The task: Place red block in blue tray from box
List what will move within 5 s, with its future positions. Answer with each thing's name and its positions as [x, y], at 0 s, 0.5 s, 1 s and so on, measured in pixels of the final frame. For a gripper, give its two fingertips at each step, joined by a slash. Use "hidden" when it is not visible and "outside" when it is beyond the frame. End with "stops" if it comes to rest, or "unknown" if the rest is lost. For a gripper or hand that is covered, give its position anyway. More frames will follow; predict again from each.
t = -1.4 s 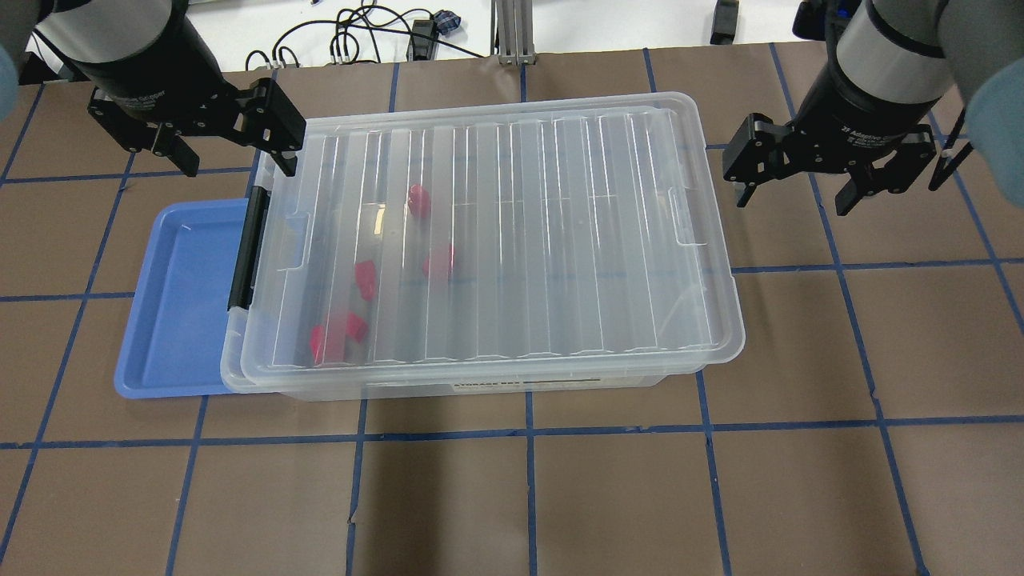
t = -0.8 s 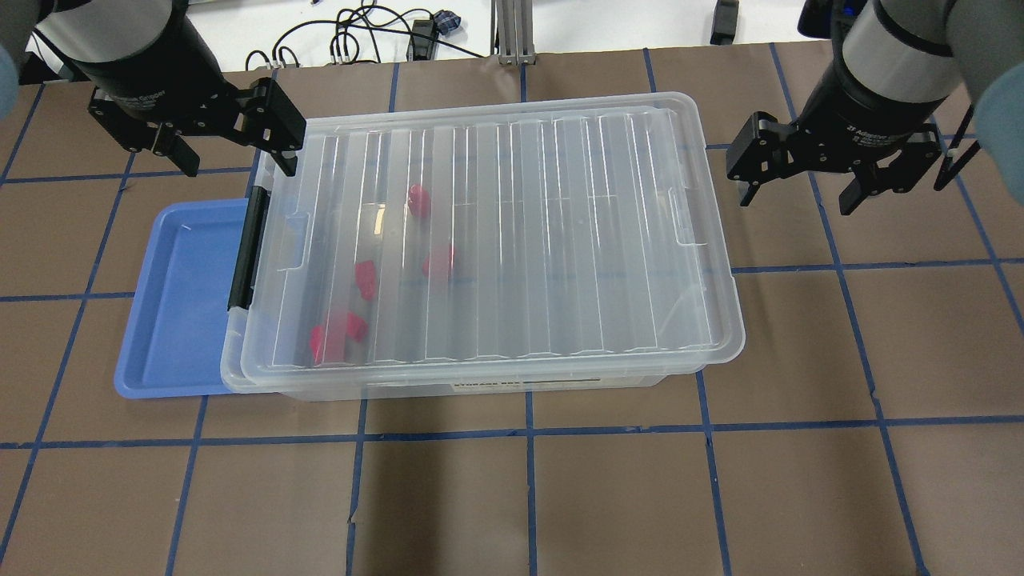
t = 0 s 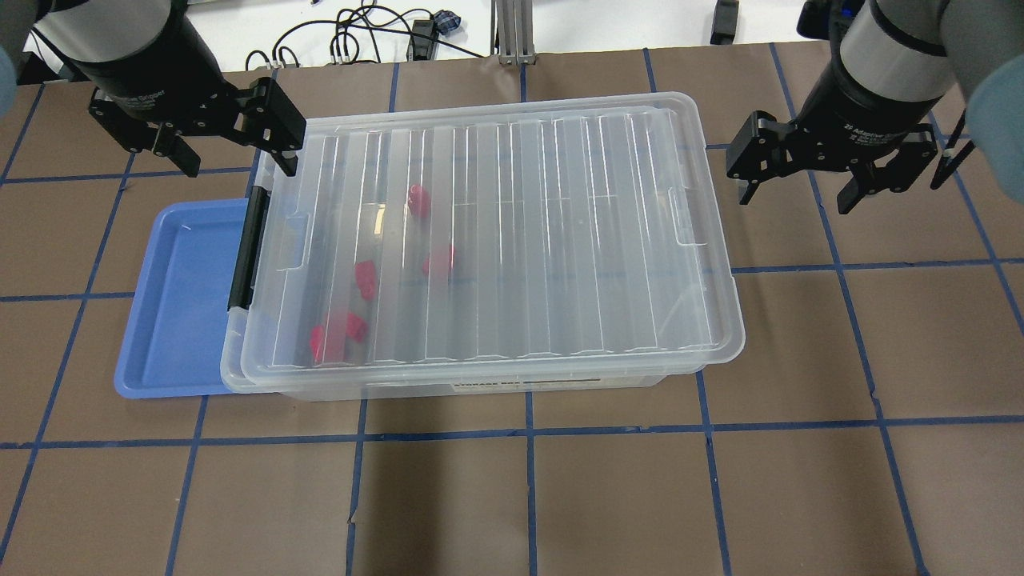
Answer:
clear plastic box lid: [490, 235] [490, 235] [490, 235] [490, 235] [494, 235] [514, 234] [543, 232] [566, 230] [596, 229] [628, 230] [658, 230]
robot's left gripper: [202, 170]/[291, 168] [209, 170]/[296, 166] [207, 164]/[294, 161] [209, 169]/[296, 166] [209, 170]/[297, 167] [212, 171]/[299, 167] [212, 170]/[299, 166] [222, 174]/[307, 172] [238, 190]/[319, 186] [256, 210]/[332, 205] [286, 237]/[355, 228]
robot's right gripper: [746, 197]/[834, 206] [730, 241]/[811, 249] [714, 227]/[788, 235] [706, 221]/[776, 229] [706, 221]/[775, 229] [724, 225]/[794, 228] [758, 219]/[831, 223] [770, 217]/[843, 219] [805, 217]/[879, 219] [838, 219]/[914, 216] [867, 222]/[943, 218]

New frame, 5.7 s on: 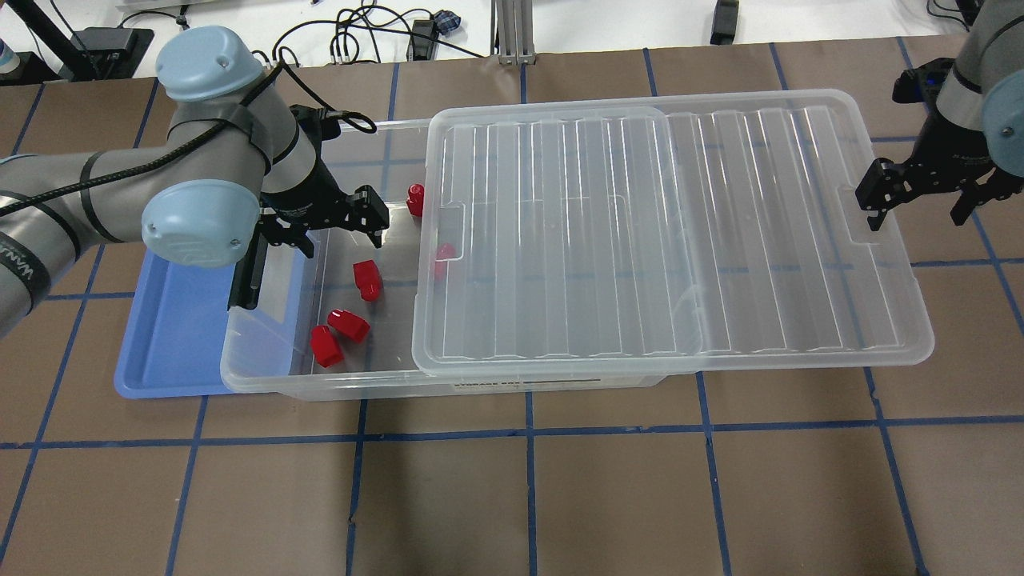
red block: [366, 280] [366, 280] [366, 280] [366, 280] [369, 278] [367, 264] [301, 248] [235, 232] [199, 237] [191, 264] [193, 279]
robot's left gripper: [316, 253]/[377, 243] [327, 273]/[386, 263] [339, 286]/[395, 274] [346, 282]/[400, 271] [360, 276]/[390, 270] [360, 261]/[380, 257] [338, 242]/[360, 237] [252, 215]/[277, 210] [163, 246]/[187, 241] [175, 269]/[195, 267] [187, 277]/[207, 275]
robot's right gripper: [877, 223]/[953, 219] [880, 223]/[958, 218] [890, 204]/[971, 199] [897, 199]/[981, 193] [897, 199]/[982, 194] [897, 200]/[981, 194] [896, 201]/[980, 196] [893, 206]/[977, 200] stops

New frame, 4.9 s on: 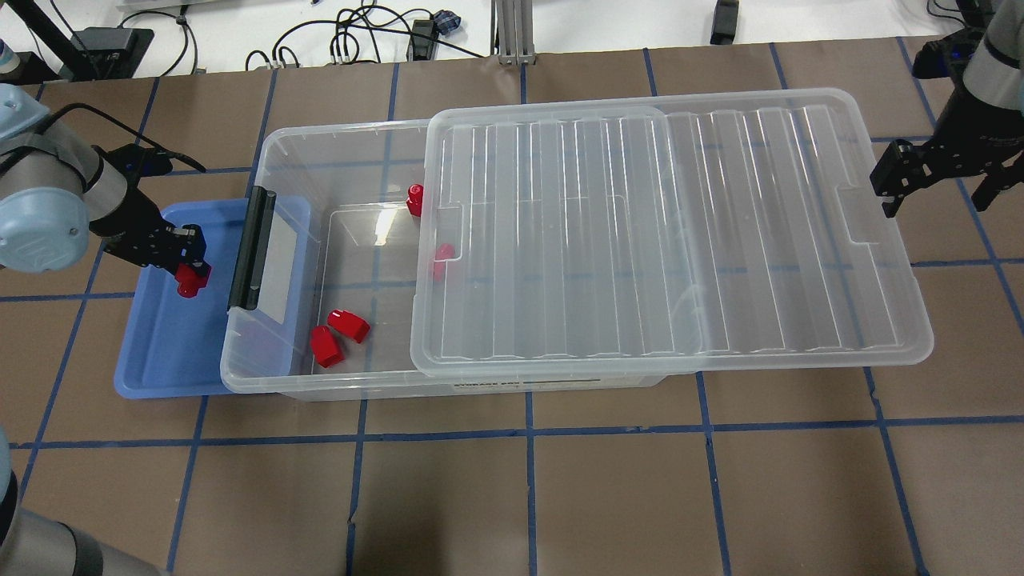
clear plastic box lid: [666, 230] [666, 230] [666, 230] [666, 230] [666, 230] [663, 230] [655, 229] [609, 229] [566, 231] [525, 235] [506, 235]
robot's left gripper: [186, 274]/[205, 272] [183, 282]/[204, 281] [149, 262]/[204, 260] [152, 205]/[218, 199] [218, 194]/[296, 184] [237, 196]/[320, 189] [238, 193]/[321, 187] [235, 187]/[319, 180] [223, 174]/[303, 174] [213, 168]/[296, 166] [200, 169]/[288, 167]
robot's right gripper: [891, 210]/[973, 204] [890, 212]/[973, 207] [894, 211]/[977, 206] [913, 217]/[996, 212] [925, 231]/[1005, 229] [914, 233]/[992, 232] [892, 229]/[968, 230] [845, 224]/[920, 226] [797, 220]/[870, 225] [760, 221]/[831, 229] [732, 223]/[801, 232]

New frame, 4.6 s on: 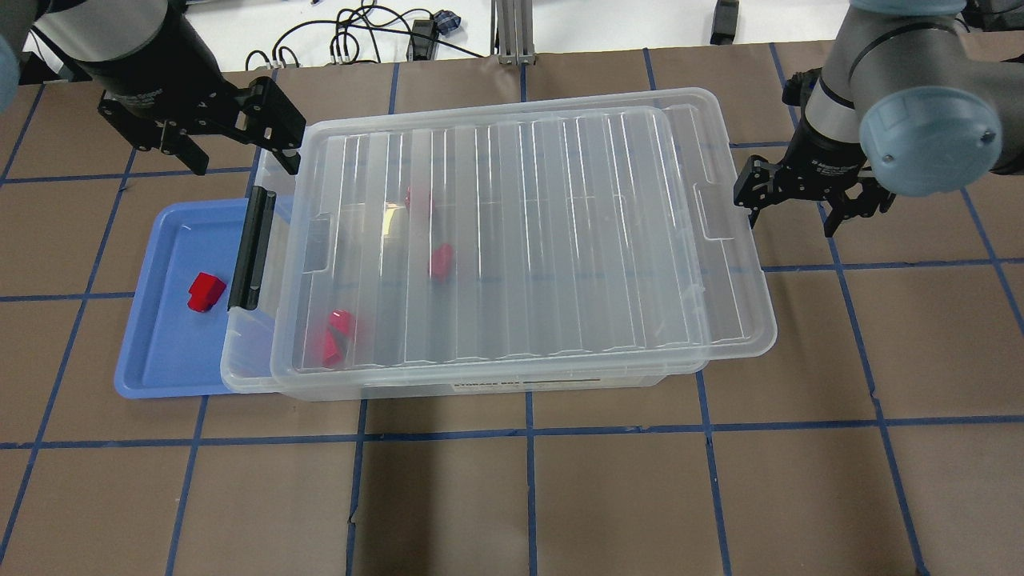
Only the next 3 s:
clear plastic box lid: [518, 235] [503, 235] [488, 235] stops
robot's right gripper: [755, 222]/[825, 229] [730, 224]/[799, 232] [723, 222]/[792, 231] [741, 202]/[816, 210] [743, 206]/[823, 218] [762, 202]/[850, 215] [768, 202]/[862, 213]

